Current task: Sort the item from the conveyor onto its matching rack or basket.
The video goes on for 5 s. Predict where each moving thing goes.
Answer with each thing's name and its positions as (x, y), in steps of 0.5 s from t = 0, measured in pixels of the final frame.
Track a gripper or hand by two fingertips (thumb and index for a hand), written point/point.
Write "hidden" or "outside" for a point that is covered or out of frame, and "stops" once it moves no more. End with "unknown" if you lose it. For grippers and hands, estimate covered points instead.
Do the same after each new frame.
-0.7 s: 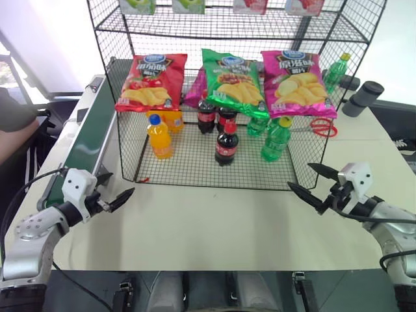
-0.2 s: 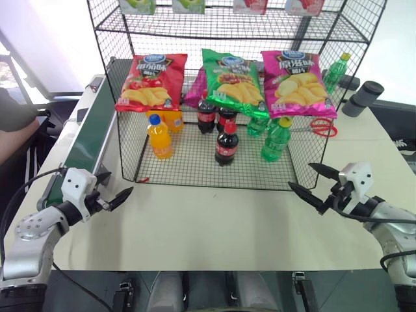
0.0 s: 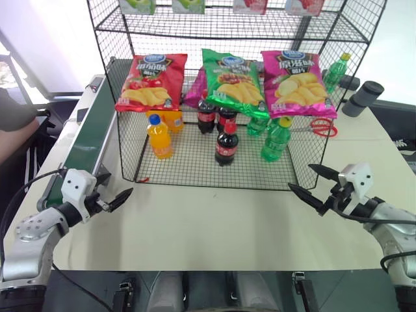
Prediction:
cola bottle with red cap: (226, 144) (226, 144) (226, 144) (220, 151) (145, 126) (34, 40) (83, 51) (108, 62) (98, 76) (88, 96) (76, 118)
left gripper: (133, 188)/(111, 173) (131, 187)/(108, 173) (130, 187)/(107, 173) (130, 186)/(108, 172) (131, 184)/(108, 170) (131, 183)/(108, 170) (99, 168)/(68, 164) (82, 159)/(47, 160) (86, 158)/(52, 161) (87, 159)/(54, 161) (86, 161)/(53, 165)
right gripper: (287, 183)/(308, 164) (286, 182)/(306, 163) (285, 181)/(304, 161) (283, 179)/(302, 160) (281, 180)/(300, 161) (277, 181)/(295, 161) (239, 189)/(254, 164) (207, 203)/(219, 172) (193, 214)/(204, 178) (193, 209)/(205, 175) (192, 208)/(203, 174)
human hand: outside outside outside (218, 131)/(235, 136) (137, 100)/(147, 105) (14, 8)/(23, 14) (62, 26)/(82, 22) (90, 36)/(117, 27) outside outside outside

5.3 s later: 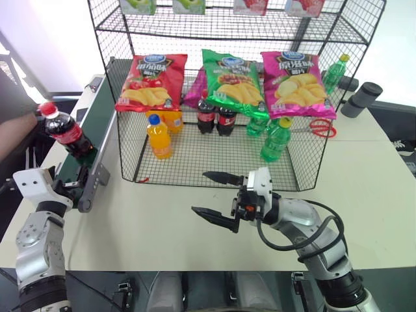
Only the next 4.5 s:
cola bottle with red cap: (68, 133) (50, 163) (63, 148) (185, 172) (206, 179) (214, 165) (224, 146) (222, 142) stops
left gripper: (85, 162)/(53, 166) (79, 160)/(47, 162) (96, 155)/(65, 147) (203, 196)/(188, 174) (218, 205)/(211, 177) (202, 198)/(192, 172) (175, 188)/(157, 169) (172, 183)/(153, 164) (178, 180)/(159, 161) (158, 185)/(139, 168)
right gripper: (191, 207)/(202, 174) (190, 209)/(201, 175) (198, 193)/(211, 162) (194, 189)/(206, 158) (196, 192)/(211, 164) (203, 172)/(220, 151) (218, 157)/(233, 140) (209, 139)/(234, 133) (217, 154)/(239, 139) (279, 177)/(300, 159)

